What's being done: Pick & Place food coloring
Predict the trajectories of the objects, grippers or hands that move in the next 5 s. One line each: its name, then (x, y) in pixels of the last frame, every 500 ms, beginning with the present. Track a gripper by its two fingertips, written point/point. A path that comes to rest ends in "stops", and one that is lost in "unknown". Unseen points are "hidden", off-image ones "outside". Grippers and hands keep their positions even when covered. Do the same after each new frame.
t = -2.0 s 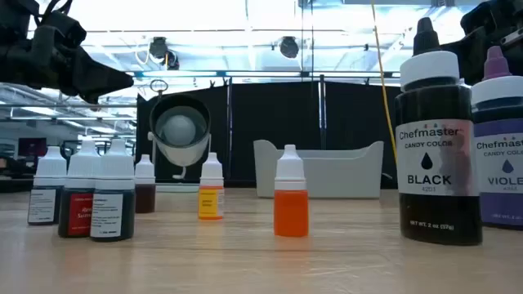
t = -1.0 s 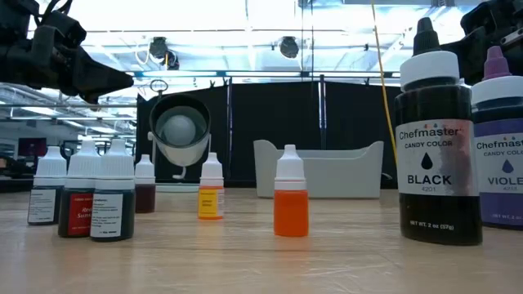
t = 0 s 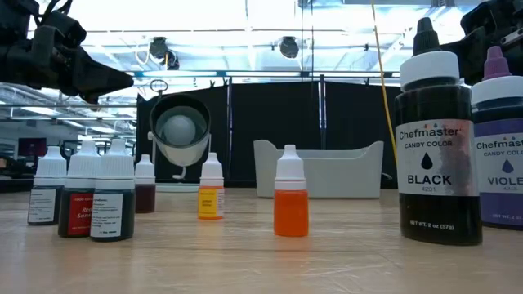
robot's left gripper: (136, 84)/(134, 81) (136, 84)/(134, 81) (136, 84)/(134, 81) (136, 84)/(134, 81) (136, 84)/(134, 81) (136, 84)/(134, 81) (137, 79)/(136, 77) (136, 54)/(135, 50) (132, 29)/(130, 25) (135, 42)/(133, 38) (135, 42)/(132, 37)
robot's right gripper: (420, 79)/(420, 79) (420, 79)/(420, 79) (420, 79)/(420, 79) (420, 79)/(420, 79) (420, 79)/(420, 79) (420, 79)/(420, 79) (420, 76)/(420, 76) (420, 30)/(420, 31) outside outside/(474, 7) outside

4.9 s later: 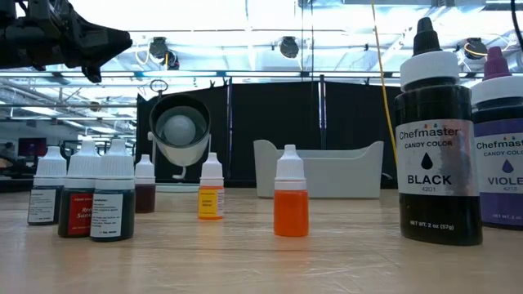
robot's right gripper: outside outside outside outside outside outside outside outside outside outside outside/(521, 100)

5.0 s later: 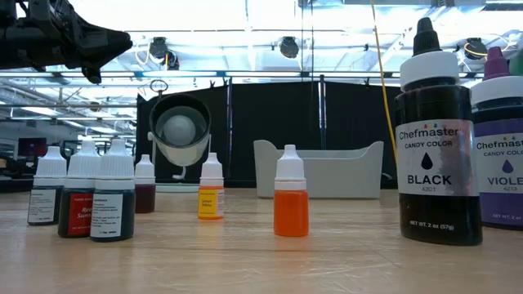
green food coloring bottle: (515, 82) (459, 59) (402, 36) (357, 33) (332, 68) (335, 105) (336, 123) (332, 136) (330, 150) (316, 135) (302, 130)
robot's right gripper: outside/(521, 100) (478, 26)/(460, 38) (402, 28)/(399, 33) (355, 31)/(356, 35) (325, 78)/(326, 80) (328, 115)/(330, 118) (336, 127)/(337, 129) (327, 148)/(329, 148) (326, 163)/(329, 164) (310, 143)/(313, 145) (299, 146)/(302, 147)

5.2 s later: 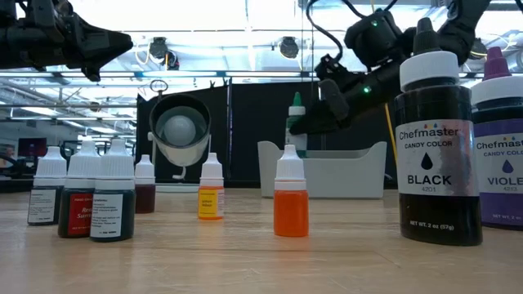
green food coloring bottle: (297, 129) (284, 142) (284, 141) (282, 138) (282, 148) (282, 153) (282, 154) (282, 156) stops
robot's right gripper: (290, 138)/(294, 139) (279, 151)/(283, 152) (277, 149)/(282, 150) (276, 147)/(281, 148) (275, 157)/(281, 158) (276, 162)/(282, 163) (276, 164)/(282, 165) (275, 164)/(282, 165) (272, 162)/(279, 162) (272, 151)/(279, 152) (280, 99)/(286, 102)

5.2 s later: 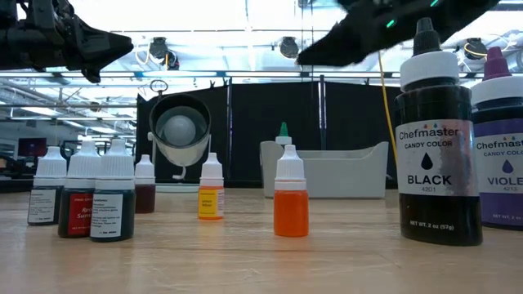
robot's right gripper: (298, 64)/(299, 68) (380, 61)/(379, 62) (427, 101)/(427, 101) (432, 121)/(432, 121) (406, 111)/(406, 111) (405, 108)/(405, 108) (401, 20)/(395, 27) outside outside outside outside

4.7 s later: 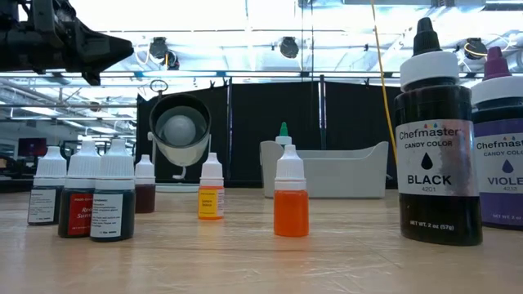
robot's right gripper: outside outside outside outside outside outside outside outside outside outside (305, 33)/(310, 38)

